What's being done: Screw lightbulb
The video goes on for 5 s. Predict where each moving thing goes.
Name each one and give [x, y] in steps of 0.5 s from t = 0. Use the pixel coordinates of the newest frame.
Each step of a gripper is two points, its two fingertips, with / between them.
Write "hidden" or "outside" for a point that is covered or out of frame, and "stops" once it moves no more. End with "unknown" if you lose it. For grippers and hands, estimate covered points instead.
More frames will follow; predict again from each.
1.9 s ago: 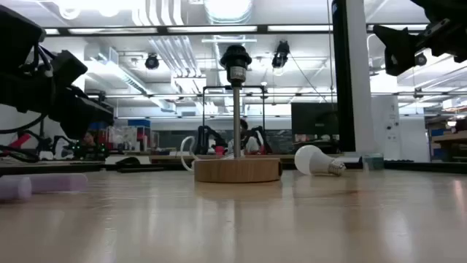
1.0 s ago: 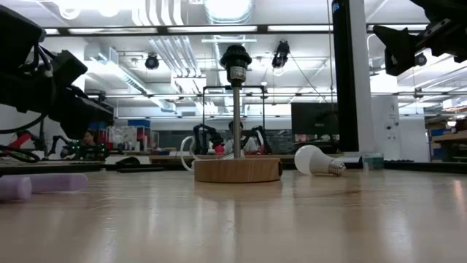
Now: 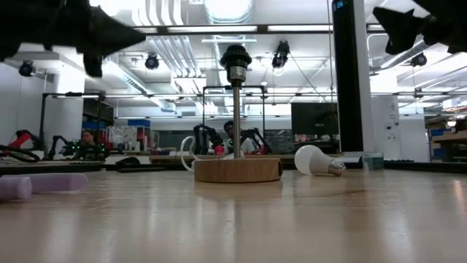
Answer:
white light bulb: [318, 161] [318, 161] [318, 161] [318, 161] [318, 161] [318, 161] [318, 161] [318, 161] [312, 148] [287, 82] [285, 21]
robot's left gripper: [148, 33]/[148, 33] [175, 20]/[175, 20] [184, 28]/[184, 28] [185, 23]/[185, 23] [185, 26]/[185, 26] [181, 29]/[181, 29] [179, 33]/[179, 33] [178, 39]/[178, 39] [177, 42]/[177, 42] [177, 40]/[177, 40] [183, 38]/[183, 38]
robot's right gripper: outside/[372, 12] [365, 20]/[358, 44] outside/[350, 11] outside/[337, 5] [317, 16]/[317, 27] [312, 71]/[321, 75] [323, 139]/[332, 140] [318, 167]/[329, 163] [318, 176]/[324, 173] [286, 99]/[291, 102] [278, 10]/[277, 20]

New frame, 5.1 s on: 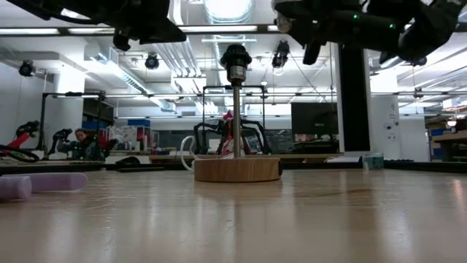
white light bulb: [285, 9] [255, 9] [243, 15] [238, 20] [236, 25] stops
robot's left gripper: [187, 38]/[187, 38] [191, 32]/[191, 32] [191, 30]/[191, 30] [194, 31]/[194, 31] [204, 26]/[204, 26] stops
robot's right gripper: [273, 11]/[272, 21] [243, 10]/[243, 19] [229, 18]/[229, 27] [227, 26]/[227, 34] [225, 32]/[227, 41] [224, 37]/[226, 47] [224, 37]/[226, 47] [227, 35]/[228, 44] [229, 38]/[230, 48] [229, 41]/[230, 51] [235, 43]/[236, 52]

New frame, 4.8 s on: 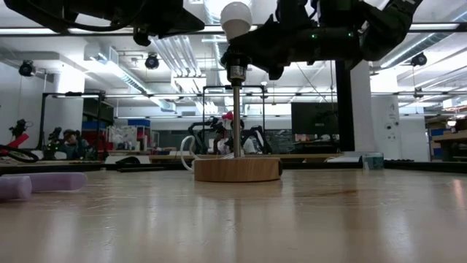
robot's left gripper: [204, 26]/[204, 26] [204, 26]/[204, 26] [203, 22]/[203, 22] [203, 17]/[203, 17] [213, 2]/[213, 2] [214, 9]/[214, 9] [215, 12]/[215, 12] [214, 19]/[214, 19] [216, 11]/[216, 11] [218, 13]/[218, 13] [218, 17]/[218, 17]
robot's right gripper: [231, 44]/[232, 53] [242, 49]/[243, 58] [266, 59]/[267, 66] [268, 45]/[268, 46] [261, 25]/[261, 25] [258, 23]/[258, 24] [253, 28]/[253, 28] [253, 26]/[253, 26] [257, 32]/[257, 32] [255, 23]/[255, 23] [254, 18]/[254, 18]

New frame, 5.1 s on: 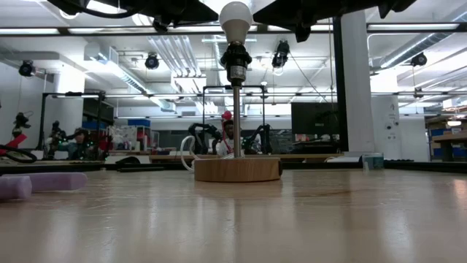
robot's left gripper: [217, 19]/[217, 19] [216, 12]/[216, 12] [218, 14]/[218, 14] [217, 22]/[217, 22] [215, 15]/[215, 15] [219, 15]/[219, 15] [217, 21]/[217, 21] [219, 7]/[219, 7] [217, 16]/[217, 16] [212, 11]/[212, 11] [216, 17]/[216, 17]
robot's right gripper: [255, 19]/[255, 19] [257, 27]/[257, 27] [252, 23]/[252, 23] [251, 21]/[251, 21] [259, 35]/[259, 35] [254, 23]/[254, 23] [253, 20]/[253, 20] [256, 24]/[256, 24] [253, 15]/[253, 15] [257, 23]/[257, 23] [253, 17]/[253, 17]

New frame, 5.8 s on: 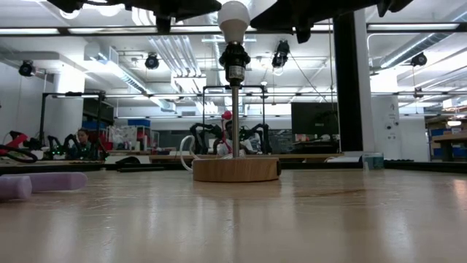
robot's left gripper: [220, 8]/[220, 8] [220, 16]/[220, 16] [215, 26]/[215, 26] [217, 18]/[217, 18] [216, 25]/[216, 25] [212, 19]/[212, 19] [218, 19]/[218, 19] [215, 27]/[215, 27] [213, 21]/[213, 21] [211, 8]/[211, 8] [213, 7]/[213, 7]
robot's right gripper: [252, 23]/[252, 23] [249, 23]/[249, 23] [252, 28]/[252, 28] [253, 21]/[253, 21] [251, 18]/[251, 18] [257, 33]/[257, 33] [250, 19]/[250, 19] [248, 14]/[248, 14] [256, 28]/[256, 28] [257, 31]/[257, 31] [256, 25]/[256, 25]

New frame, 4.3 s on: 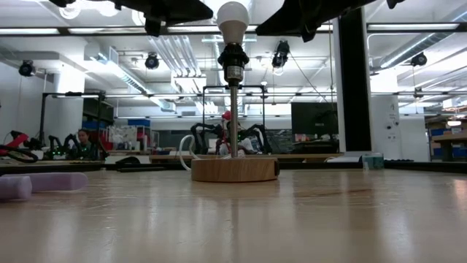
robot's left gripper: [212, 13]/[212, 13] [212, 9]/[212, 9] [214, 9]/[214, 9] [216, 23]/[216, 23] [216, 17]/[216, 17] [218, 20]/[218, 20] [213, 25]/[213, 25] [218, 17]/[218, 17] [217, 23]/[217, 23] stops
robot's right gripper: [257, 31]/[257, 31] [257, 30]/[257, 30] [255, 21]/[255, 21] [248, 14]/[248, 14] [258, 21]/[258, 21] [252, 19]/[252, 19] [258, 37]/[258, 37] [252, 21]/[252, 21] [254, 26]/[254, 26] [253, 19]/[253, 19] [256, 29]/[256, 29]

